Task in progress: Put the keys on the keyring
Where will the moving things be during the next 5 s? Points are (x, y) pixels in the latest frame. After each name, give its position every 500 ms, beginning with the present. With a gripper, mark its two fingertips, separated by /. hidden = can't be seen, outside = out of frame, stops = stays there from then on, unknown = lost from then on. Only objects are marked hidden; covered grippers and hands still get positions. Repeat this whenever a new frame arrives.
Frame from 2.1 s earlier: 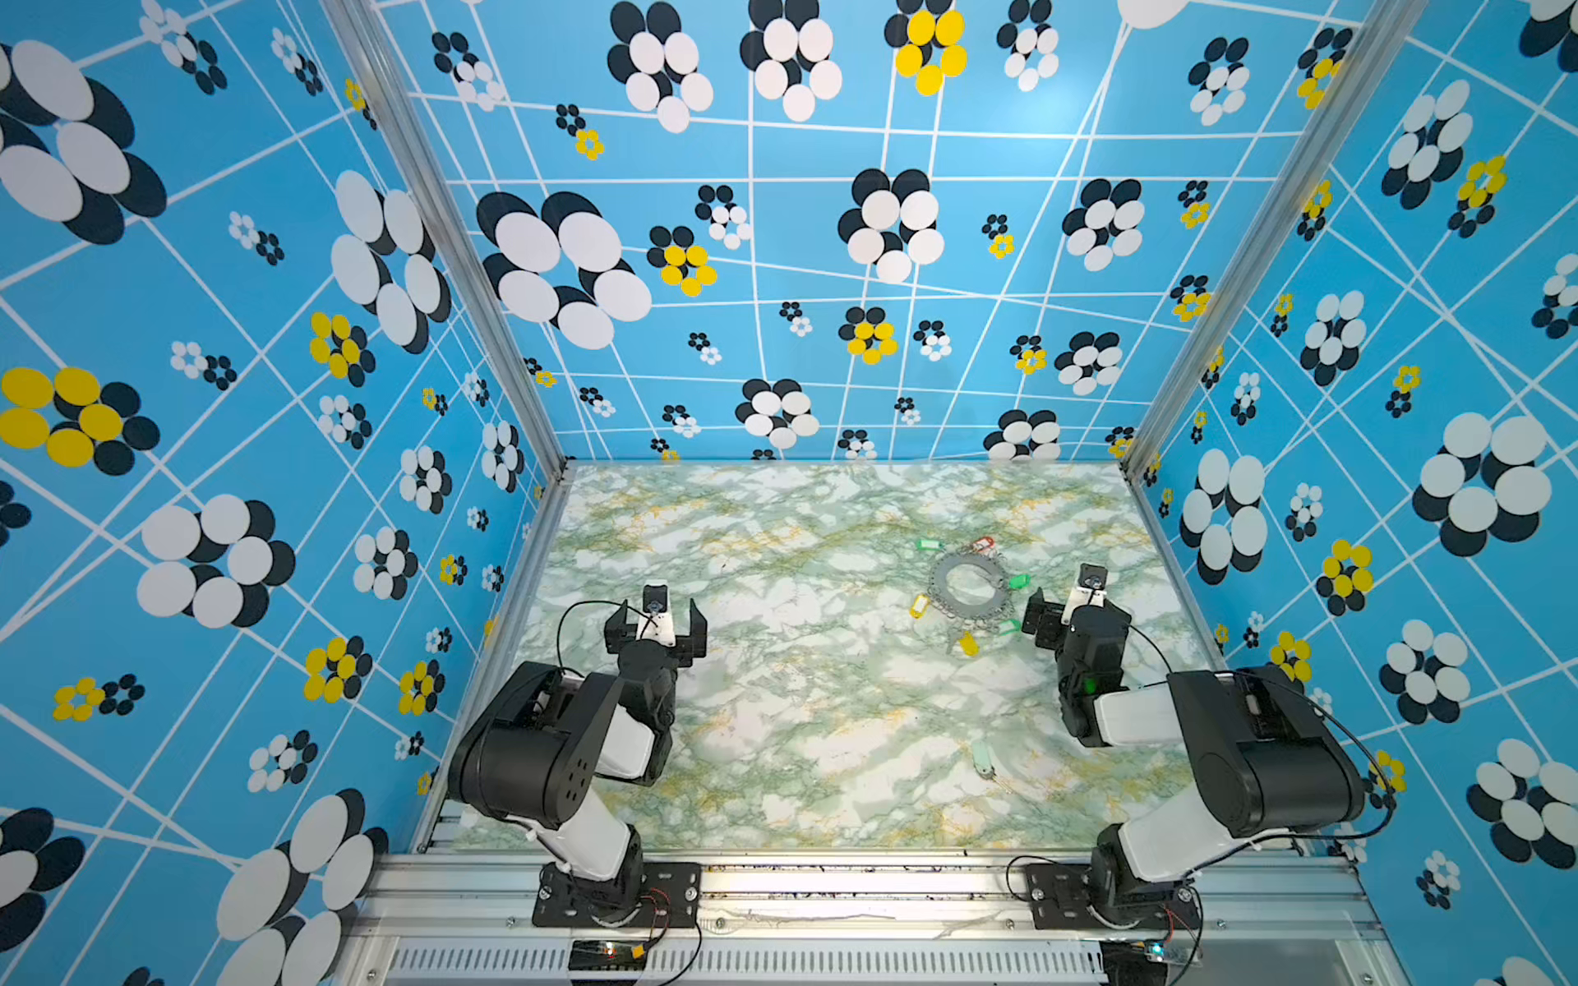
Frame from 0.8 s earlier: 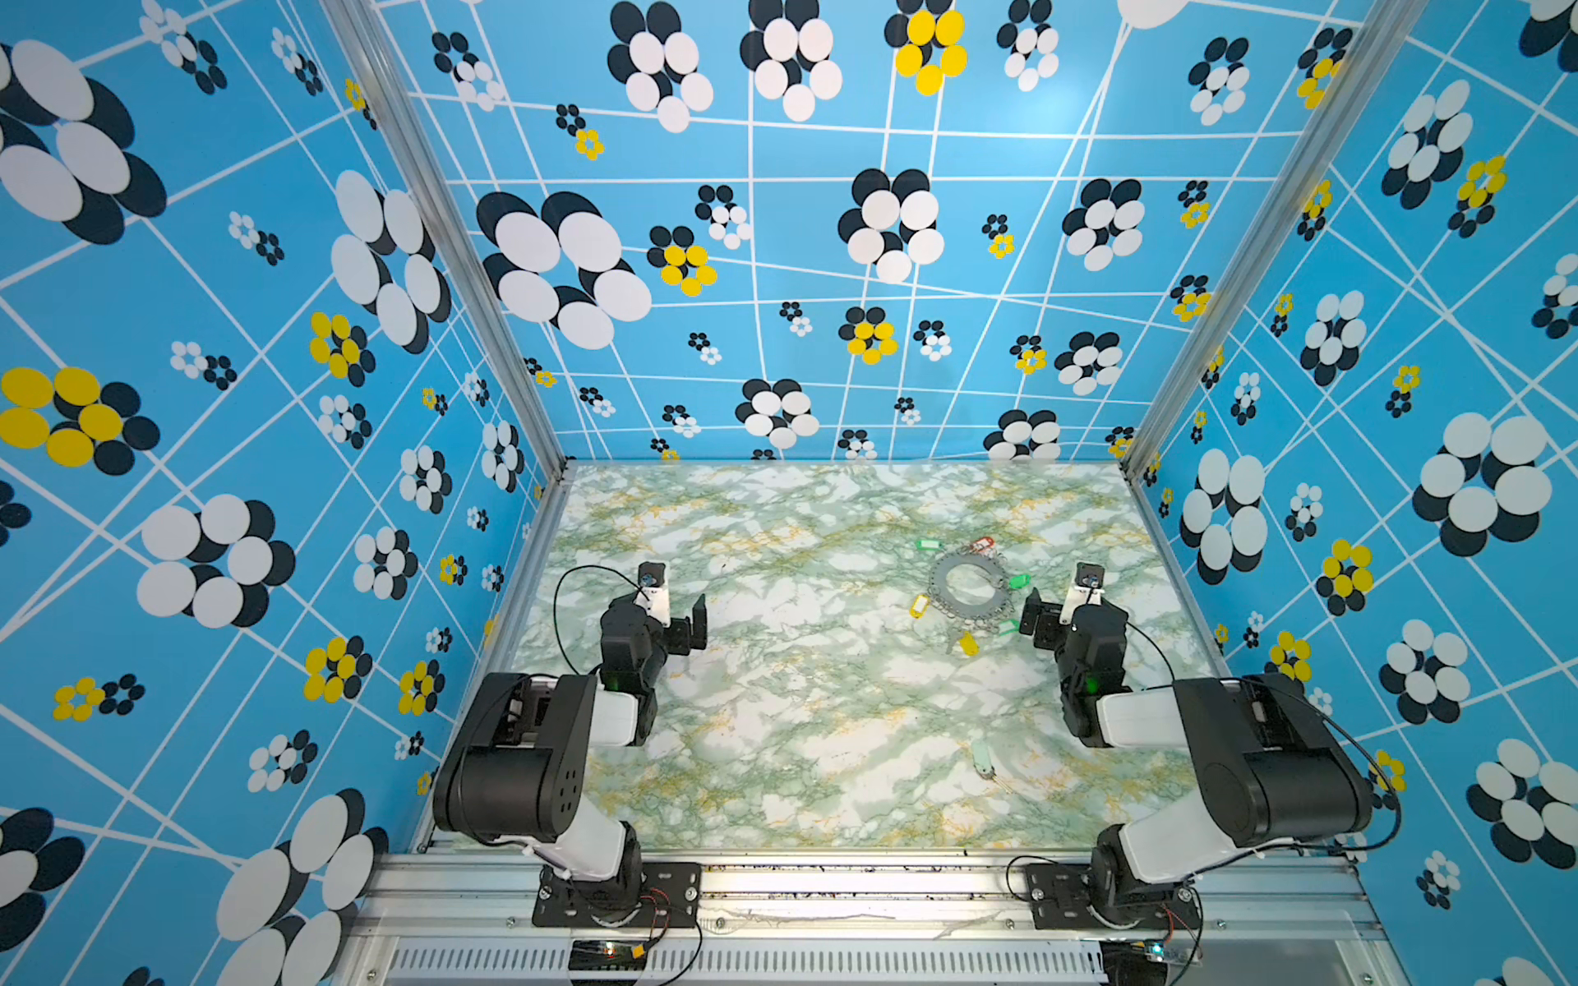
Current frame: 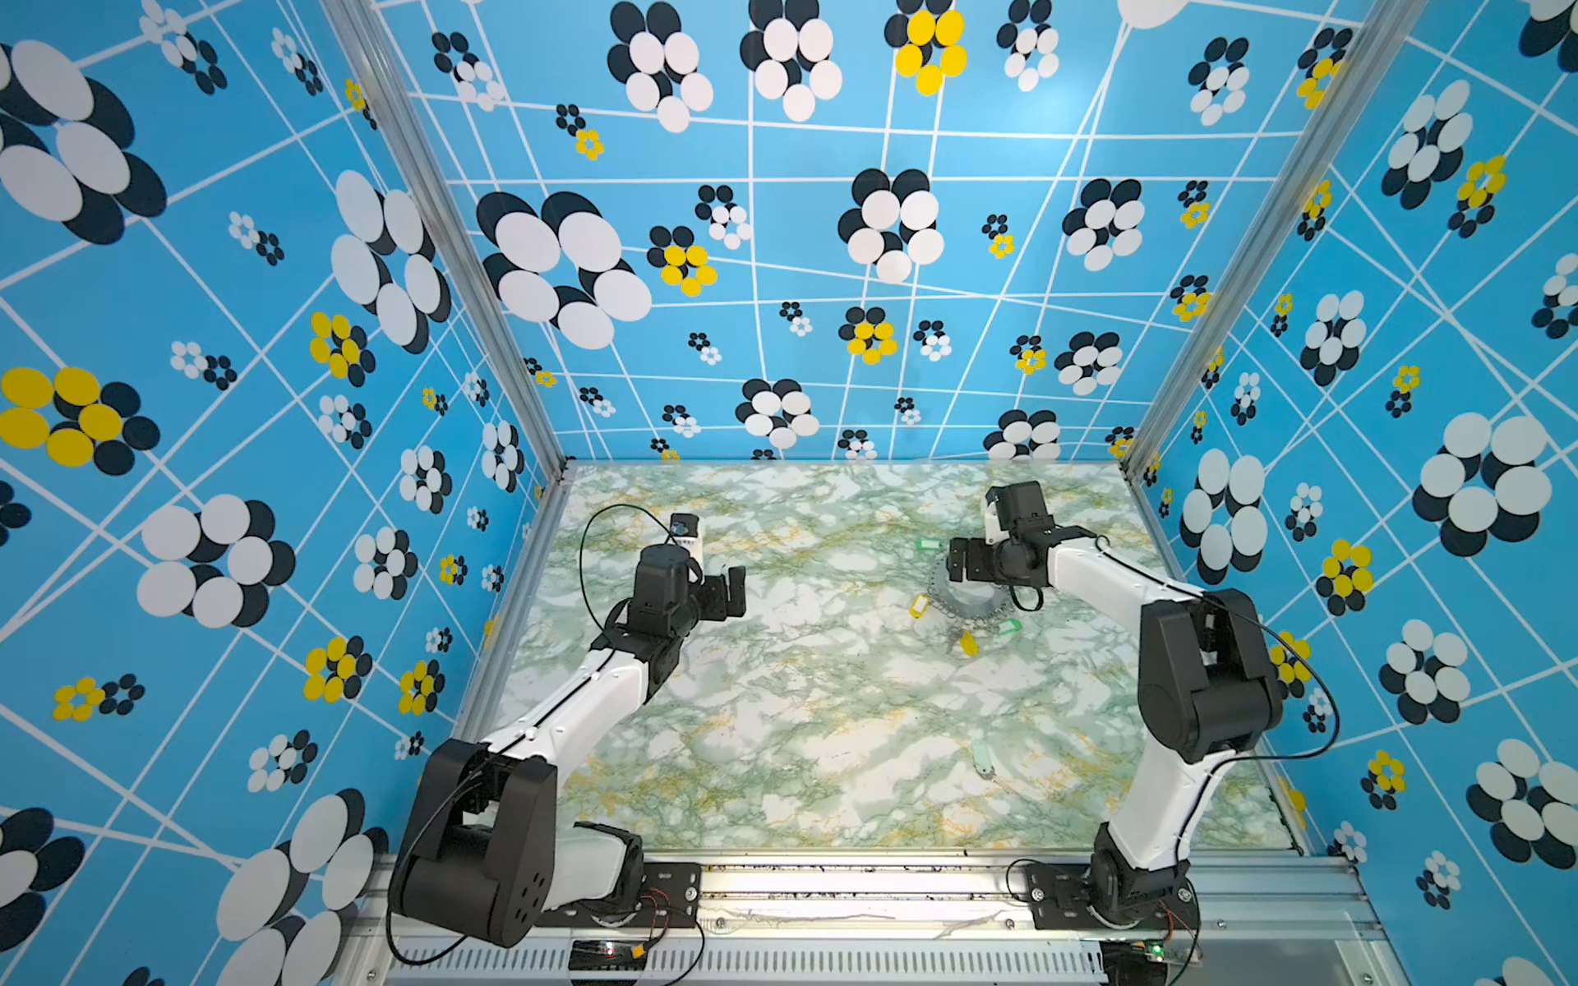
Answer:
large metal keyring with colored key tags: (969, 587) (969, 587) (942, 595) (902, 606) (896, 609) stops
robot's left gripper: (685, 568)/(743, 571) (707, 571)/(762, 572) (720, 570)/(774, 573) (721, 576)/(774, 577) (720, 586)/(772, 586) (721, 589)/(773, 588) (720, 592)/(772, 591) stops
robot's right gripper: (948, 564)/(1000, 568) (917, 575)/(966, 578) (870, 598)/(917, 593) (825, 640)/(867, 623) (871, 633)/(908, 619) (896, 641)/(910, 636) stops

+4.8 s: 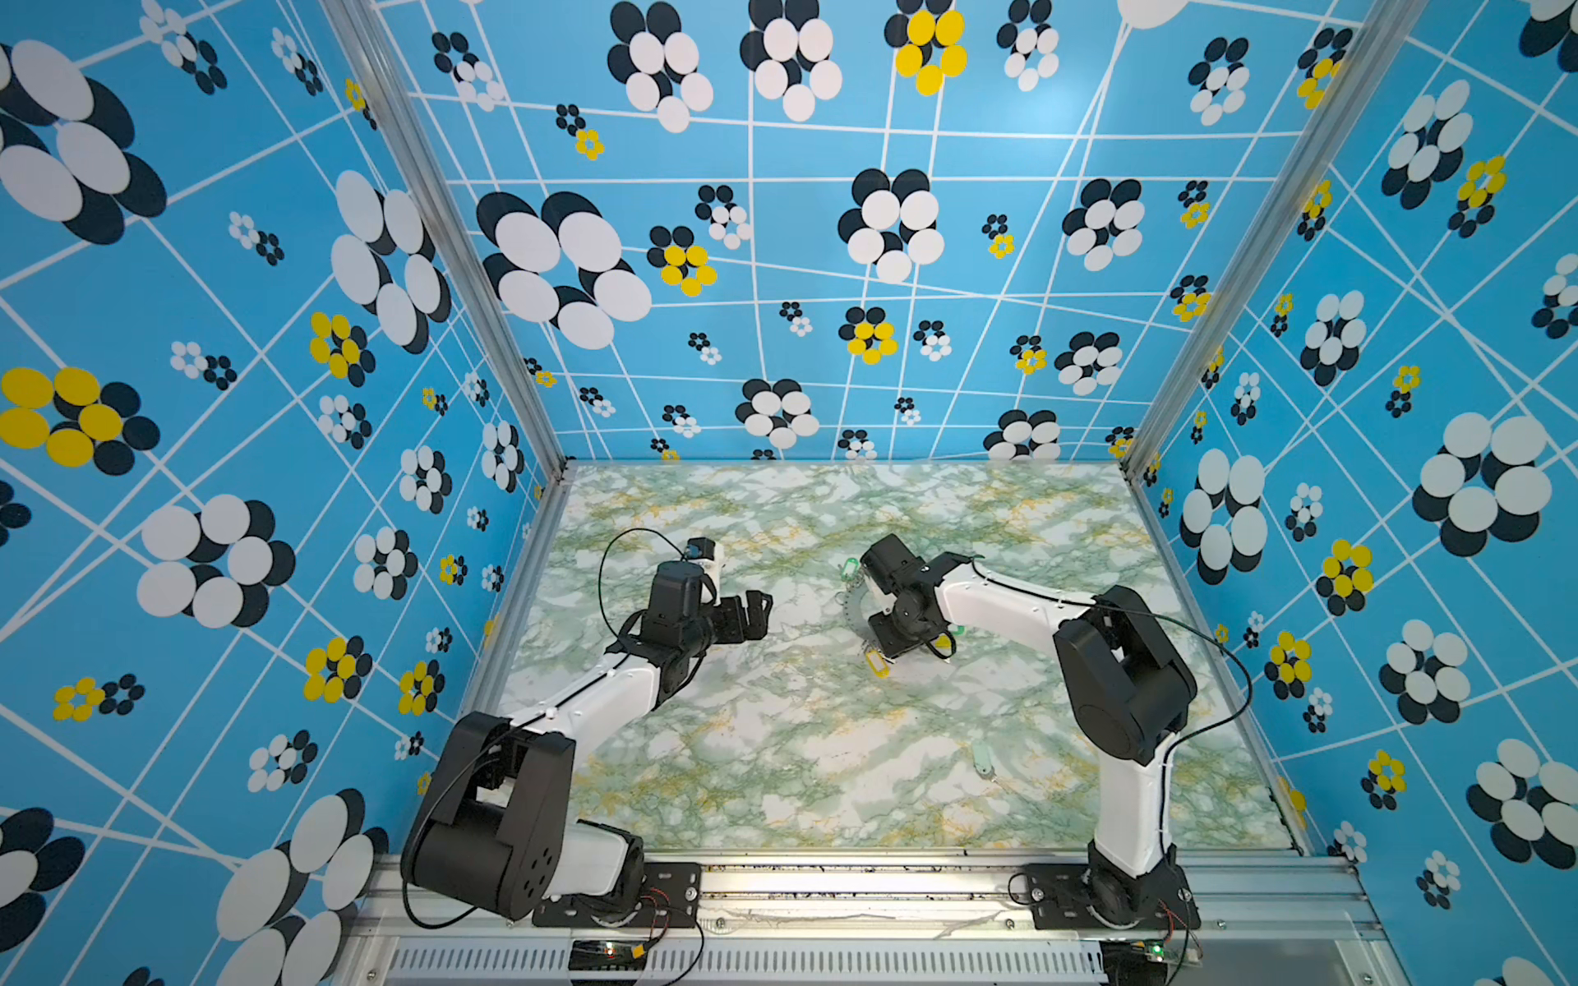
large metal keyring with colored key tags: (885, 611) (885, 613) (884, 614) (881, 625) (876, 665) (870, 640) (868, 622) (871, 620) (870, 629) (863, 634) (856, 636)
robot's left gripper: (718, 603)/(770, 601) (716, 604)/(768, 602) (716, 602)/(768, 600) (733, 592)/(784, 596) (791, 563)/(828, 585) (845, 570)/(860, 593) (860, 570)/(868, 586) (877, 575)/(881, 585) (878, 576)/(882, 588) (878, 577)/(883, 590) (883, 594)/(884, 599)
robot's right gripper: (886, 644)/(904, 636) (891, 640)/(899, 636) (896, 637)/(896, 637) (891, 622)/(891, 622) (888, 615)/(888, 615) (884, 596)/(884, 596) (887, 565)/(887, 565) (886, 568)/(886, 568) (884, 572)/(884, 572) (882, 579)/(882, 579) (879, 587)/(879, 587)

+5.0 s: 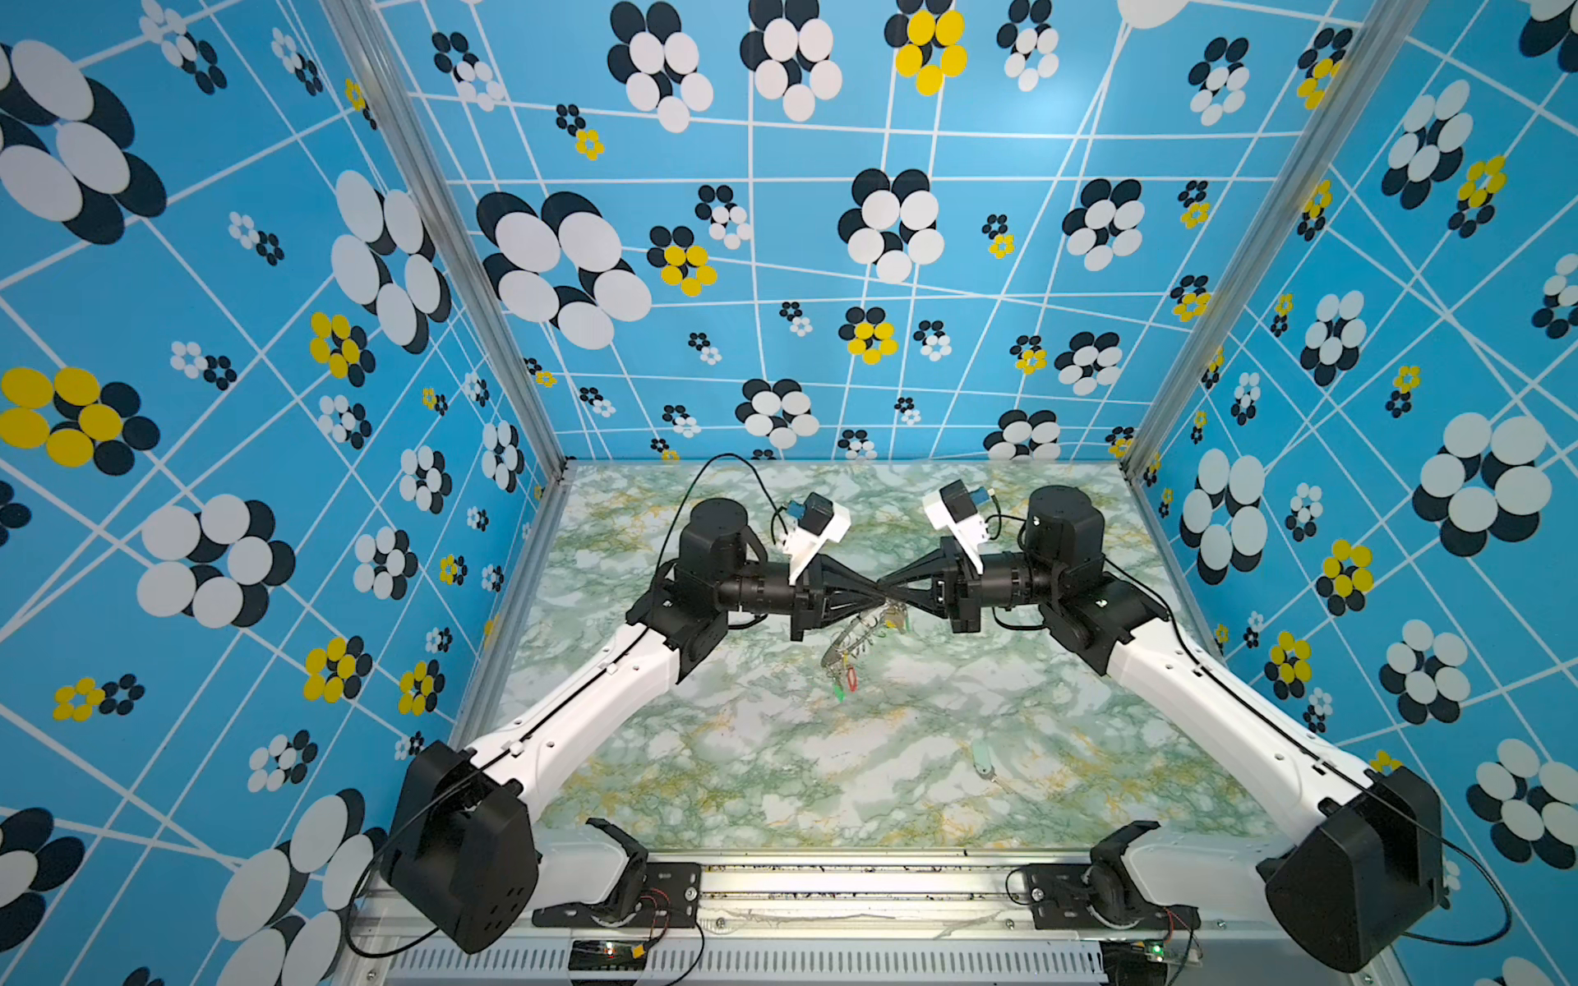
large metal keyring with colored key tags: (856, 636) (856, 651) (848, 693) stops
robot's left gripper: (883, 594)/(884, 599) (880, 594)/(880, 599) (857, 590)/(862, 599) (825, 604)/(847, 624) stops
robot's right gripper: (879, 587)/(879, 587) (898, 574)/(899, 558) (890, 611)/(905, 600) (901, 682)/(921, 680) (893, 688)/(910, 685) (893, 693)/(902, 691) (893, 686)/(896, 685) (893, 687)/(908, 681) (888, 692)/(906, 702) (892, 692)/(900, 699) (901, 689)/(905, 693)

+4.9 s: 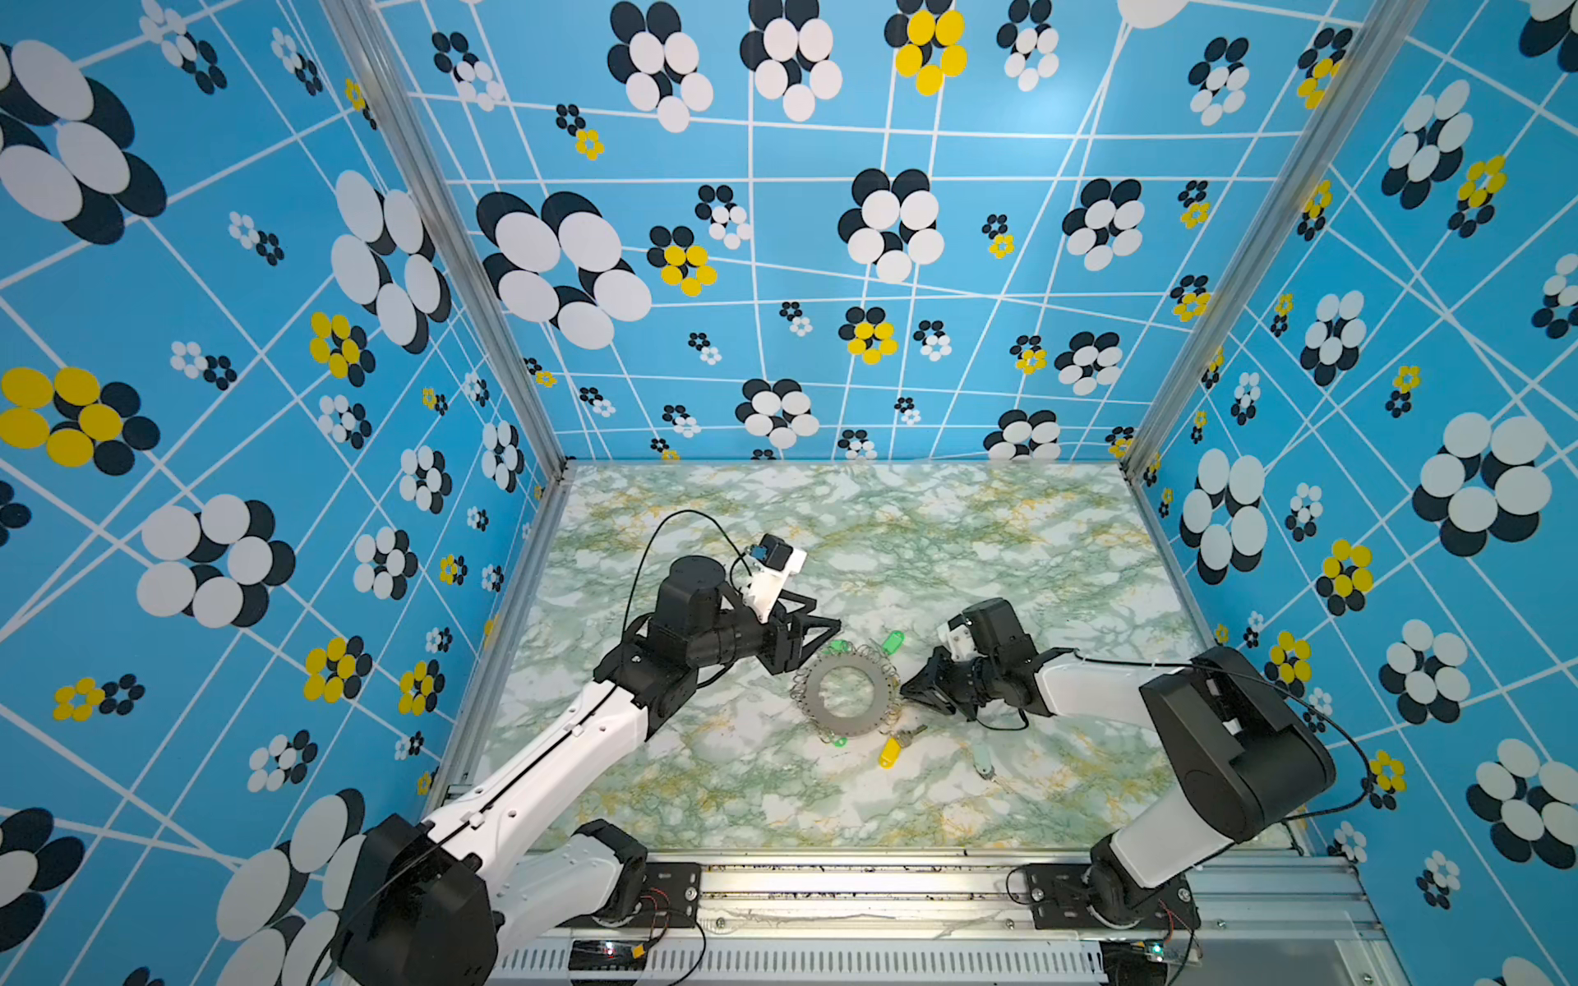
large metal keyring with colored key tags: (848, 693) (848, 693) (848, 693) (846, 691) (880, 666) (893, 665) (882, 659) (888, 647) (886, 658) (892, 648) (905, 650)
robot's left gripper: (816, 605)/(838, 625) (816, 605)/(838, 625) (816, 605)/(838, 625) (816, 605)/(838, 625) (818, 603)/(840, 624) (844, 599)/(859, 619) (874, 606)/(880, 620) (889, 612)/(892, 621) (896, 609)/(897, 611) (903, 614)/(903, 614) (894, 601)/(899, 623)
robot's right gripper: (901, 691)/(905, 693) (897, 686)/(904, 692) (896, 687)/(902, 693) (897, 686)/(897, 686) (891, 619)/(891, 619) (906, 623)/(906, 623) (898, 606)/(898, 606) (897, 597)/(897, 597) stops

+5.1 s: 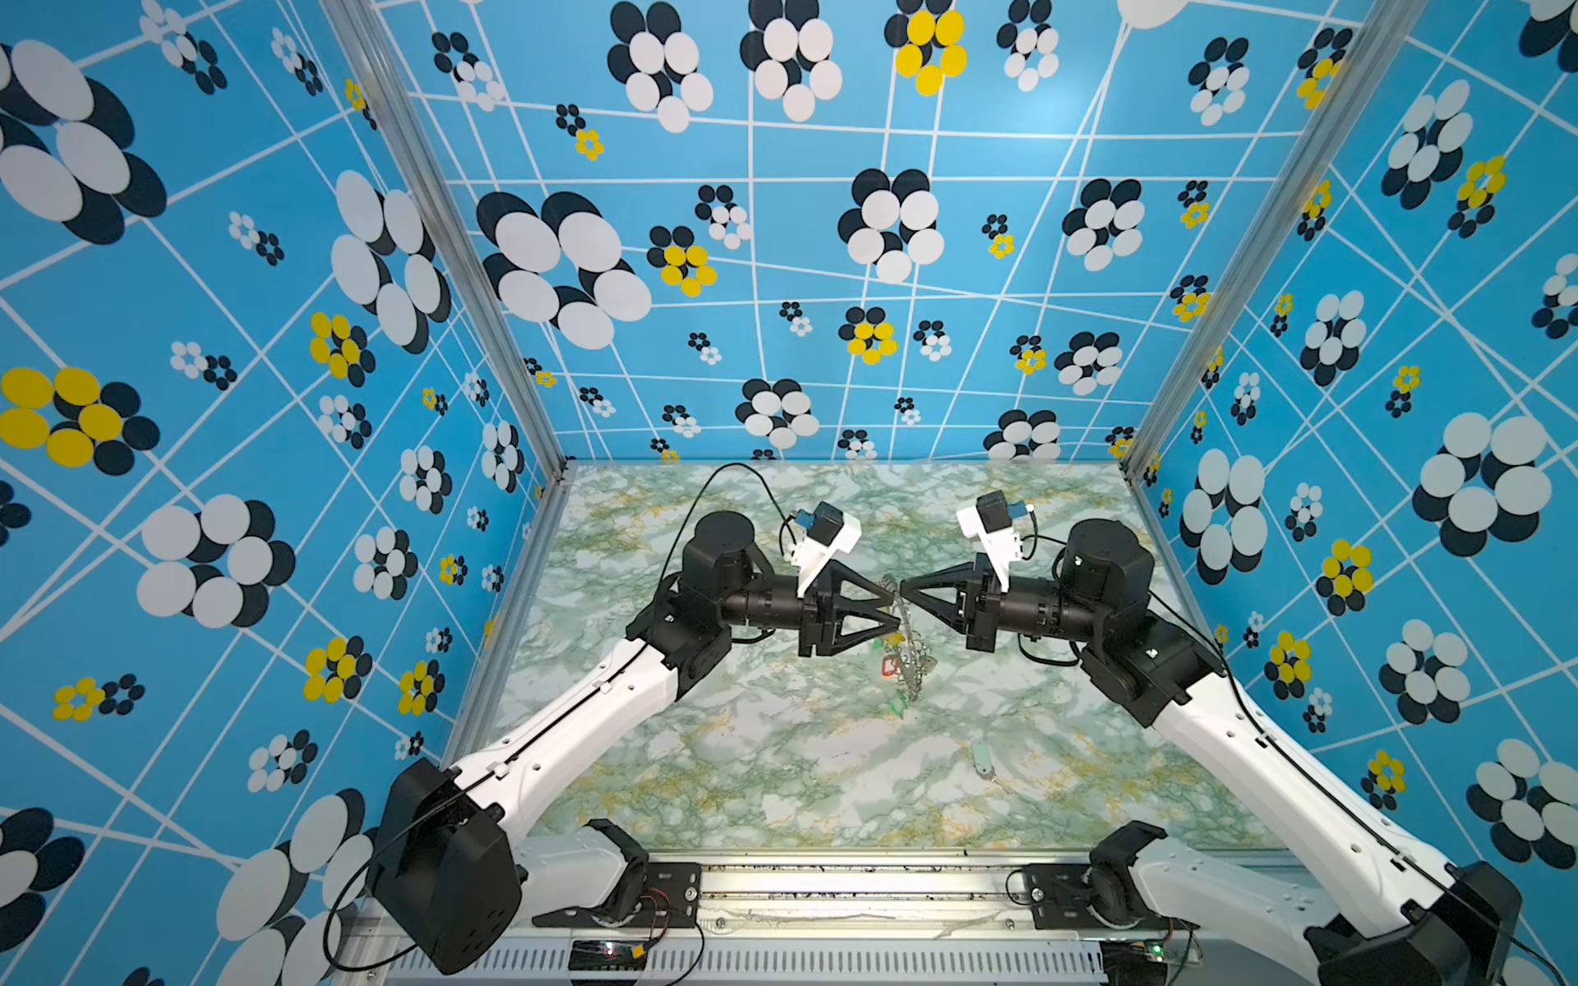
large metal keyring with colored key tags: (907, 651) (883, 651) (887, 637) (896, 652) (887, 688) (875, 698) (873, 695) (879, 701) (882, 687) (887, 663) (892, 650)
robot's left gripper: (892, 597)/(896, 622) (887, 578)/(891, 598) (897, 602)/(897, 603) (893, 618)/(894, 619) (885, 639)/(886, 640) (886, 647)/(886, 648) (888, 647)/(888, 649) (887, 646)/(888, 647) (885, 628)/(887, 637) (866, 591)/(881, 640) (874, 591)/(884, 614)
robot's right gripper: (901, 589)/(901, 589) (900, 592)/(900, 592) (900, 588)/(900, 588) (904, 602)/(907, 590) (910, 641)/(912, 620) (898, 650)/(899, 633) (894, 653)/(894, 651) (893, 652)/(893, 652) (890, 640)/(890, 640) (894, 631)/(894, 631) (905, 600)/(905, 600)

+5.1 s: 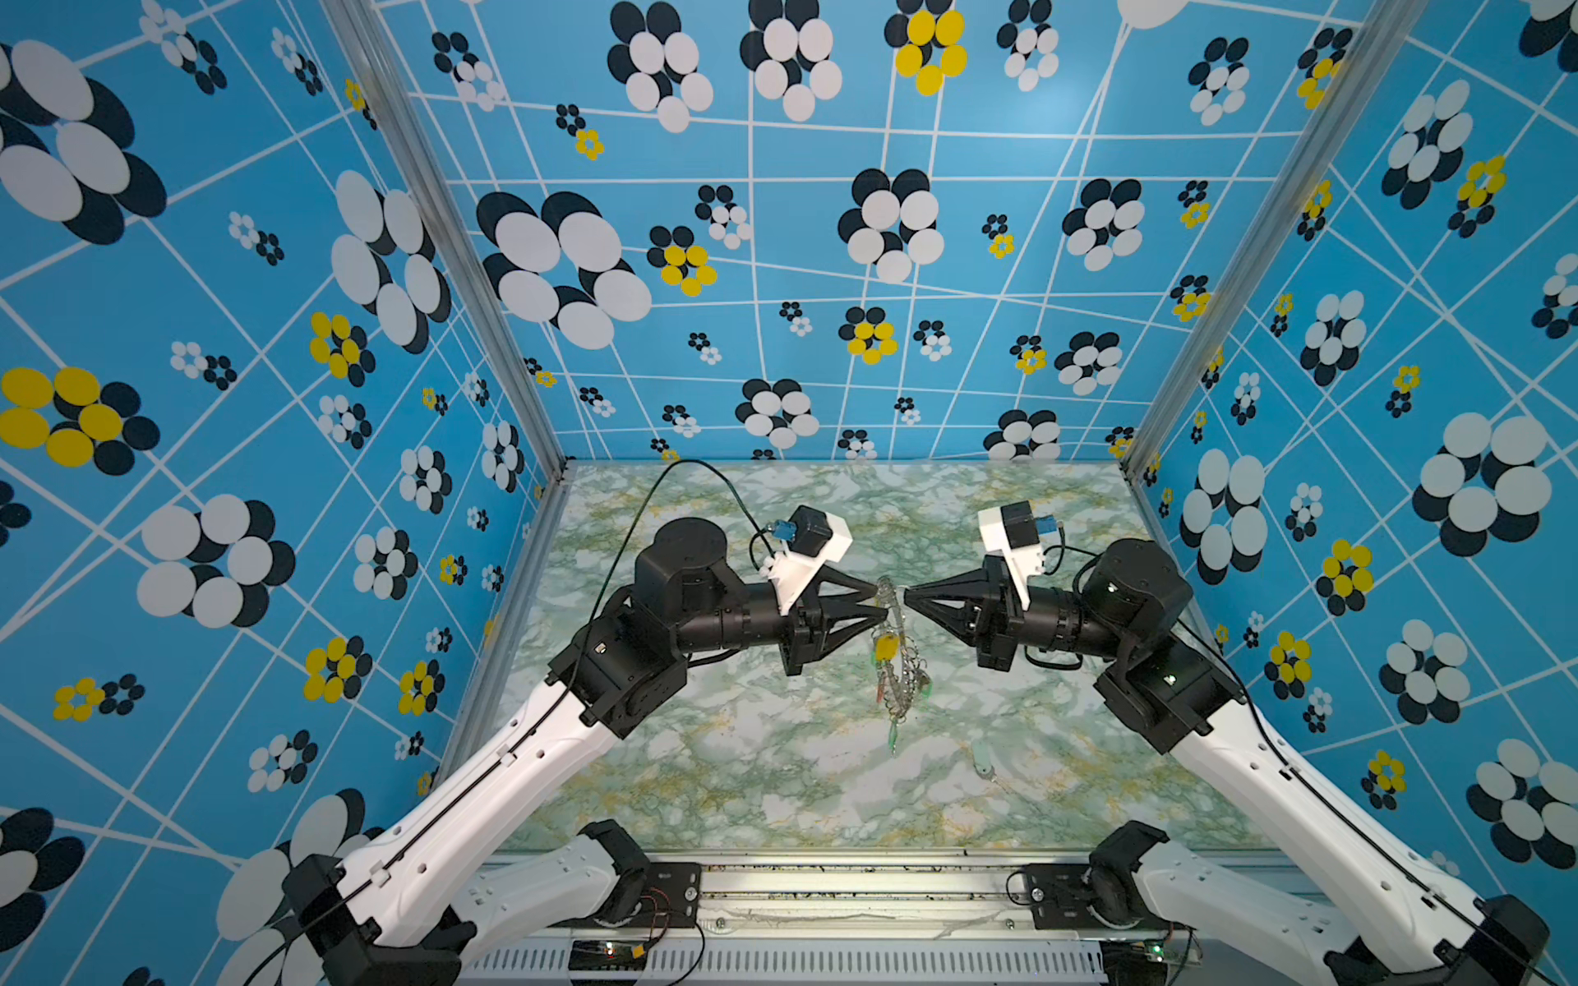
large metal keyring with colored key tags: (893, 648) (893, 631) (900, 629) (908, 644) (896, 654) (891, 692) (894, 689) (888, 683) (890, 690) (897, 667) (897, 622)
robot's left gripper: (876, 591)/(885, 613) (891, 578)/(896, 591) (901, 581)/(904, 589) (907, 588)/(908, 589) (897, 606)/(897, 607) (891, 648)/(891, 650) (893, 643)/(893, 644) (895, 640)/(895, 642) (894, 640)/(894, 642) (879, 608)/(889, 648) (874, 567)/(889, 600)
robot's right gripper: (906, 596)/(906, 596) (910, 585)/(910, 585) (911, 582)/(911, 582) (911, 583)/(911, 583) (917, 615)/(918, 596) (920, 639)/(919, 619) (908, 654)/(906, 635) (903, 647)/(902, 636) (901, 640)/(901, 640) (904, 628)/(904, 628) (916, 580)/(916, 580)

